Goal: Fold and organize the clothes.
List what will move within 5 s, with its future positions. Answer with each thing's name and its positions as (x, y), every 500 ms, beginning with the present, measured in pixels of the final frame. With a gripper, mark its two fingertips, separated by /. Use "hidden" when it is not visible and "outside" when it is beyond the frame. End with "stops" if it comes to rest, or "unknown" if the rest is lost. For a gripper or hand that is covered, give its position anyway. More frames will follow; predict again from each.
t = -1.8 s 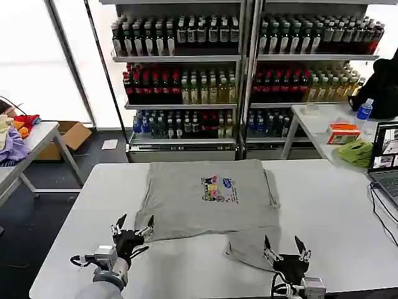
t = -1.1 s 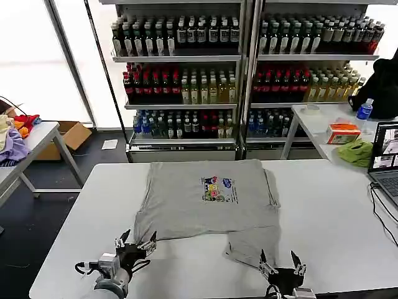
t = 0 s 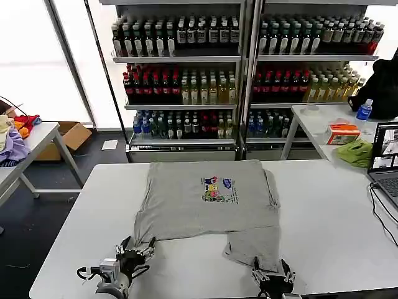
gray printed T-shirt: (213, 204) (213, 204) (213, 204) (212, 197) (211, 189) (210, 185) stops
robot's left gripper: (143, 238)/(143, 238) (146, 239)/(146, 239) (148, 233)/(148, 233) (148, 213)/(148, 213) (147, 195)/(147, 195) (150, 184)/(150, 184) (152, 184)/(152, 184) (143, 183)/(161, 183) (140, 180)/(159, 179) (135, 184)/(154, 182) (135, 194)/(154, 193)
robot's right gripper: (267, 262)/(267, 262) (267, 261)/(267, 261) (269, 247)/(269, 247) (277, 218)/(277, 218) (275, 188)/(275, 188) (266, 168)/(266, 168) (254, 172)/(270, 172) (251, 169)/(271, 171) (252, 162)/(271, 167) (261, 172)/(280, 177) (267, 185)/(288, 188)

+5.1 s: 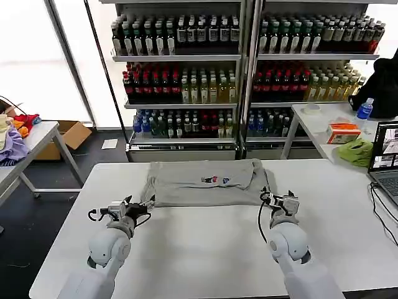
gray printed T-shirt: (210, 183) (210, 183) (210, 183) (210, 185) (210, 188) (210, 199) (214, 222) (215, 230) (216, 234) stops
robot's left gripper: (134, 195)/(154, 194) (137, 196)/(156, 196) (145, 199)/(146, 199) (149, 205)/(149, 205) (147, 206)/(147, 206) (143, 216)/(143, 216) (143, 245)/(143, 245) (140, 259)/(140, 259) (131, 265)/(155, 267) (122, 234)/(148, 236) (121, 187)/(144, 192)
robot's right gripper: (268, 187)/(289, 190) (268, 195)/(289, 197) (276, 200)/(276, 200) (272, 207)/(272, 207) (273, 210)/(273, 210) (278, 224)/(278, 224) (287, 251)/(287, 251) (281, 261)/(307, 264) (283, 268)/(311, 272) (288, 235)/(315, 240) (279, 183)/(302, 184)

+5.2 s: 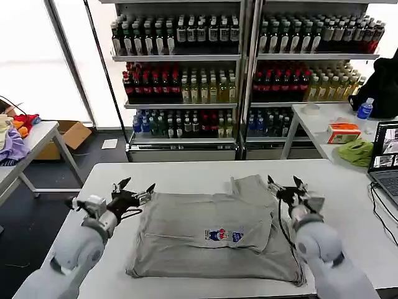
gray printed T-shirt: (216, 234) (216, 234) (216, 234) (216, 234) (216, 234) (215, 233) (215, 232) (213, 231) (212, 236) (212, 240) (212, 244)
robot's left gripper: (132, 179)/(153, 184) (141, 178)/(159, 182) (141, 183)/(159, 186) (142, 188)/(159, 191) (151, 196)/(152, 196) (153, 197)/(153, 197) (154, 188)/(154, 188) (148, 185)/(148, 185) (147, 199)/(147, 199) (144, 214)/(144, 214) (133, 221)/(152, 226)
robot's right gripper: (266, 169)/(287, 169) (253, 160)/(271, 159) (252, 168)/(269, 167) (250, 175)/(267, 174) (257, 180)/(258, 180) (260, 183)/(260, 183) (258, 177)/(258, 177) (259, 167)/(259, 167) (269, 190)/(269, 190) (287, 221)/(287, 221) (286, 233)/(286, 233)

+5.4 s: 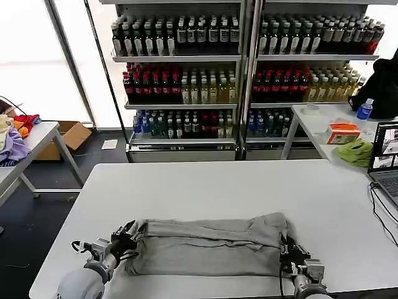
gray printed T-shirt: (212, 247) (212, 247) (213, 247) (214, 247) (206, 246) (181, 242) (148, 236) (123, 231) (129, 232) (135, 232) (137, 232)
robot's left gripper: (131, 220)/(150, 226) (127, 220)/(147, 224) (132, 225)/(153, 226) (146, 230)/(146, 230) (145, 230)/(145, 230) (89, 215)/(89, 215) (35, 199)/(35, 199) (91, 206)/(91, 206) (131, 208)/(131, 208) (154, 208)/(154, 208) (154, 209)/(173, 211)
robot's right gripper: (274, 237)/(296, 237) (280, 224)/(304, 225) (286, 210)/(311, 210) (290, 204)/(316, 204) (291, 201)/(316, 202) (293, 197)/(318, 198) (294, 197)/(319, 197) (300, 203)/(327, 205) (304, 210)/(331, 212) (303, 215)/(329, 217) (301, 217)/(327, 220)

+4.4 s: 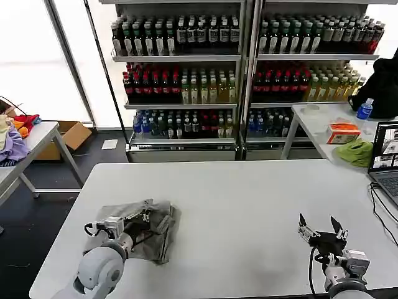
gray printed T-shirt: (134, 232) (137, 232) (140, 232) (142, 232) (145, 232) (145, 232) (145, 232) (144, 231) (135, 228) (100, 220) (74, 215)
robot's left gripper: (150, 207)/(150, 207) (161, 209)/(161, 209) (169, 214)/(188, 215) (163, 201)/(181, 197) (116, 198)/(134, 193) (105, 209)/(123, 205) (107, 218)/(126, 214) (120, 221)/(120, 221) (120, 221)/(120, 221) (74, 207)/(74, 207) (37, 194)/(37, 194)
robot's right gripper: (303, 213)/(330, 215) (302, 217)/(328, 219) (299, 216)/(325, 219) (292, 212)/(317, 213) (286, 208)/(310, 209) (284, 207)/(308, 208) (284, 208)/(308, 209) (284, 209)/(308, 210) (284, 208)/(308, 209) (278, 205)/(302, 205) (278, 205)/(301, 205)

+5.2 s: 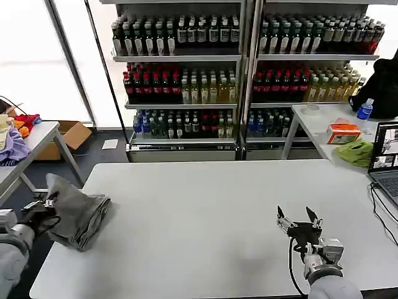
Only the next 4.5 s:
gray printed T-shirt: (75, 216) (119, 212) (148, 221) (164, 223) (164, 223) (164, 223) (164, 223) (164, 223) (168, 223) (188, 218)
robot's left gripper: (51, 193)/(51, 193) (141, 195)/(141, 195) (163, 200)/(183, 206) (181, 195)/(202, 198) (147, 190)/(168, 189) (114, 185)/(136, 183) (106, 186)/(128, 183) stops
robot's right gripper: (281, 205)/(305, 206) (285, 209)/(311, 211) (284, 210)/(309, 211) (269, 211)/(292, 211) (232, 204)/(252, 208) (205, 201)/(223, 204) (194, 208)/(211, 210) (201, 213)/(201, 213) (203, 214)/(203, 214) (220, 206)/(220, 206)

